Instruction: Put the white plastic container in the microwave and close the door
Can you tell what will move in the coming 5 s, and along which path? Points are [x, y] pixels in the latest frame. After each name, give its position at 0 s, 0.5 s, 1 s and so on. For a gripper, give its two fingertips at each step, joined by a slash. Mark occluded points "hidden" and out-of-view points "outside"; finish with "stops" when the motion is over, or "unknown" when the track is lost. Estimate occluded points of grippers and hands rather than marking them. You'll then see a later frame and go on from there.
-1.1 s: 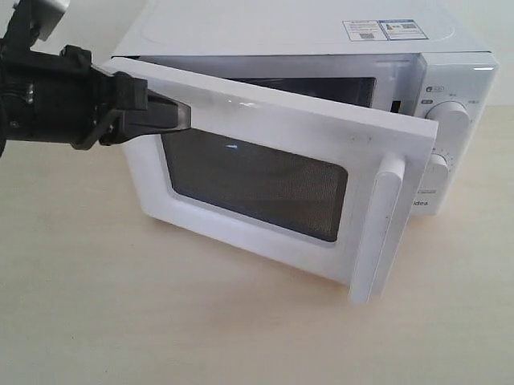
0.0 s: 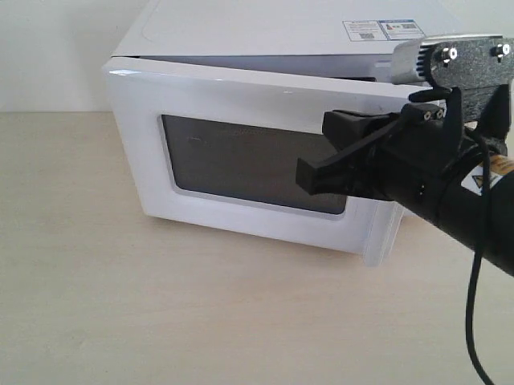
white microwave door: [266, 155] [265, 148] [265, 143] [265, 139] [264, 136] stops
robot's right gripper: [329, 119]/[329, 119] [336, 108]/[337, 108] [370, 90]/[370, 90] [400, 82]/[400, 82] [388, 79]/[388, 79] [362, 138]/[362, 138] [376, 131]/[376, 131] [379, 129]/[379, 129] [461, 89]/[461, 89] outside outside

